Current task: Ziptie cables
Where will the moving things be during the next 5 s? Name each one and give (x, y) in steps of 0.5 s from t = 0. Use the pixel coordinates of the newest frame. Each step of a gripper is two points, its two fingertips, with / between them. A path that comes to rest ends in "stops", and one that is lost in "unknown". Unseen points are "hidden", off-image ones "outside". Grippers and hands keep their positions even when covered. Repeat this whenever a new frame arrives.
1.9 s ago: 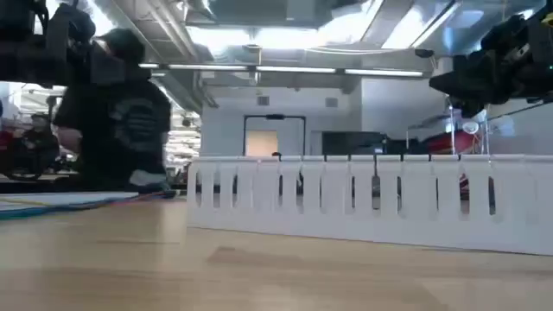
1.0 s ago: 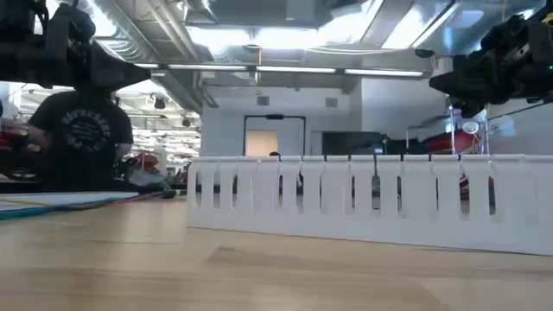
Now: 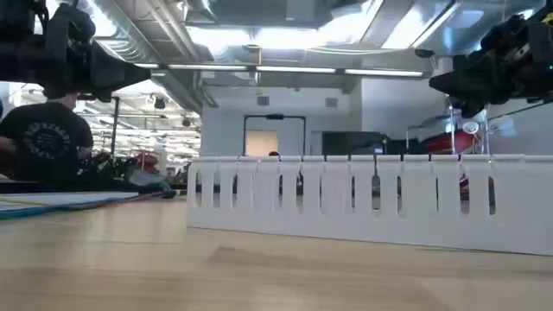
left gripper: (151, 73)/(151, 75) (151, 73)/(151, 75) (151, 73)/(151, 75) (151, 73)/(151, 75) (151, 73)/(151, 75) (151, 73)/(151, 75) (151, 73)/(151, 75) (154, 63)/(154, 65) (178, 54)/(177, 57) (224, 69)/(224, 72) (245, 89)/(243, 92)
right gripper: (429, 81)/(429, 85) (429, 81)/(429, 85) (429, 81)/(429, 85) (429, 81)/(429, 85) (429, 81)/(429, 85) (429, 81)/(429, 85) (429, 78)/(429, 81) (428, 77)/(428, 81) (427, 79)/(427, 82) (428, 79)/(428, 82) (408, 98)/(409, 102)

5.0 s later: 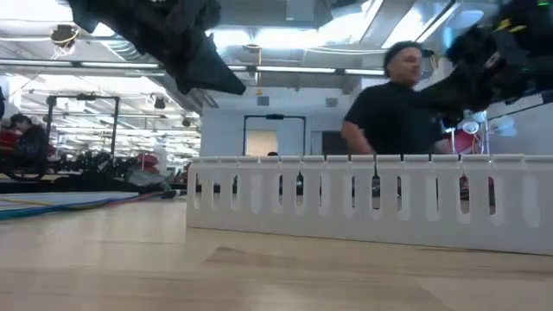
black zip tie: hidden hidden hidden hidden (356, 149) (357, 145) (359, 139) (376, 124) (397, 108) (377, 103) (357, 98)
left gripper: (245, 89)/(243, 92) (237, 91)/(235, 94) (224, 110)/(222, 113) (240, 106)/(238, 110) (255, 103)/(254, 107) (279, 106)/(273, 115) (305, 112)/(293, 126) (304, 88)/(292, 101) (296, 57)/(285, 67) (294, 47)/(286, 59) (292, 37)/(287, 51)
right gripper: (408, 98)/(409, 102) (378, 164)/(391, 169) (360, 180)/(368, 183) (340, 161)/(345, 164) (320, 142)/(323, 145) (317, 132)/(318, 135) (317, 123)/(319, 127) (319, 100)/(320, 103) (321, 72)/(322, 75) (309, 58)/(310, 61) (297, 44)/(298, 48)

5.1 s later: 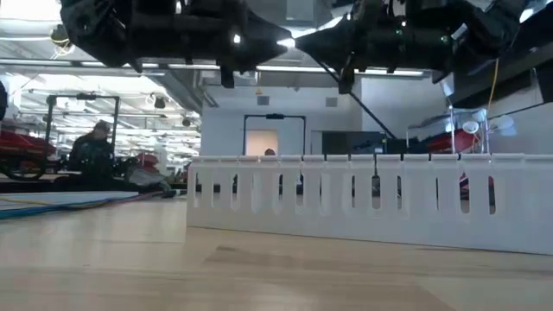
black zip tie: (353, 97) (345, 96) (340, 92) (332, 93) (323, 89) (334, 86) (330, 86) (328, 91) (327, 91) (327, 93) (334, 82)
left gripper: (291, 35)/(288, 49) (295, 29)/(289, 45) (302, 25)/(294, 39) (300, 33)/(299, 35) (297, 29)/(296, 32) (298, 26)/(297, 29) (298, 29)/(297, 32) (298, 35)/(297, 38) (298, 35)/(297, 38) (298, 40)/(297, 44) (292, 16)/(291, 20)
right gripper: (295, 41)/(296, 45) (294, 35)/(295, 39) (292, 36)/(293, 40) (293, 42)/(295, 46) (328, 53)/(333, 63) (336, 98)/(348, 116) (341, 97)/(353, 117) (342, 104)/(355, 124) (340, 106)/(353, 127) (347, 92)/(359, 111) (353, 96)/(366, 118)

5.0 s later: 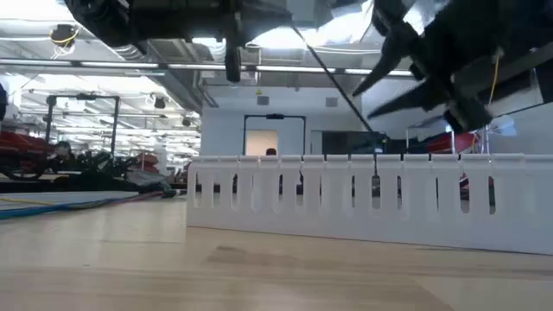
black zip tie: (334, 82) (328, 86) (323, 87) (319, 86) (310, 63) (300, 50) (299, 46) (298, 48) stops
left gripper: (292, 16)/(291, 20) (291, 26)/(290, 30) (291, 30)/(290, 34) (291, 32)/(289, 37) (287, 40)/(285, 44) (287, 32)/(285, 36) (289, 27)/(287, 30) stops
right gripper: (353, 96)/(366, 118) (352, 101)/(364, 124) (345, 127)/(351, 146) (336, 124)/(338, 133) (310, 64)/(312, 68) (293, 25)/(295, 29) (287, 17)/(289, 21) (288, 21)/(289, 25) stops

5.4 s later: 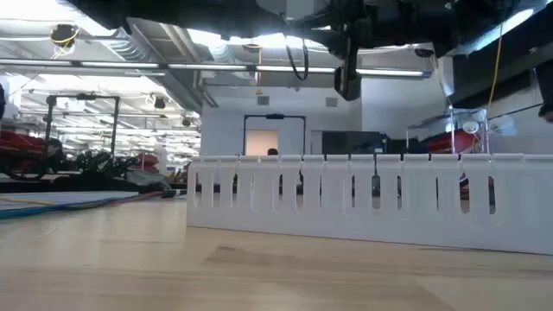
black zip tie: (295, 51) (293, 51) (292, 55) (292, 55) (293, 55) (291, 56) (286, 58) (280, 63) (275, 70) (265, 84) (262, 98)
left gripper: (290, 26)/(289, 29) (292, 25)/(290, 29) (295, 36)/(294, 40) (295, 36)/(294, 39) (295, 38)/(294, 41) (294, 41)/(293, 44) (292, 54)/(291, 58) (285, 72)/(283, 76) (274, 94)/(271, 98) (269, 103)/(267, 108) (269, 108)/(267, 112)
right gripper: (289, 22)/(291, 29) (286, 24)/(282, 35) (279, 22)/(289, 31) (316, 7)/(319, 37) (293, 21)/(294, 46) (278, 19)/(285, 39) (276, 26)/(278, 34) (276, 31)/(277, 34) (279, 34)/(280, 37) (299, 29)/(300, 38) (320, 77)/(316, 91)

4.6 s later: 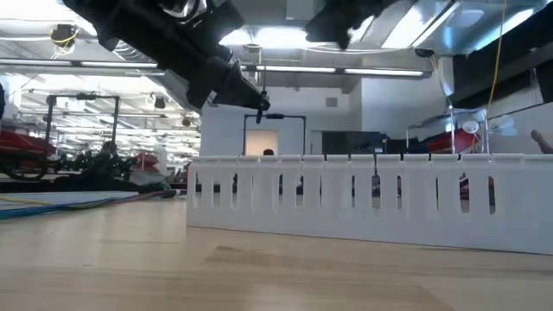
black zip tie: (263, 88) (262, 100) (272, 150) hidden hidden hidden hidden hidden hidden hidden hidden
multicolored cable bundle: (85, 205) (85, 205) (85, 205) (85, 205) (85, 205) (85, 205) (89, 202) (105, 189) (113, 179) (112, 172) (111, 166)
left gripper: (269, 104)/(267, 108) (270, 109)/(267, 113) (275, 153)/(272, 156) (264, 160)/(260, 163) (221, 159)/(217, 160) (167, 195)/(159, 192) (185, 192)/(179, 190) (192, 168)/(186, 167) (193, 151)/(188, 152) (188, 145)/(182, 147) (184, 140)/(178, 143)
right gripper: (305, 27)/(307, 38) (323, 90)/(318, 105) (326, 138)/(327, 147) (339, 149)/(341, 154) (344, 154)/(348, 157) (345, 156)/(348, 160) (339, 158)/(343, 162) (312, 167)/(318, 171) (296, 174)/(303, 177) (297, 176)/(305, 178) (298, 177)/(307, 180)

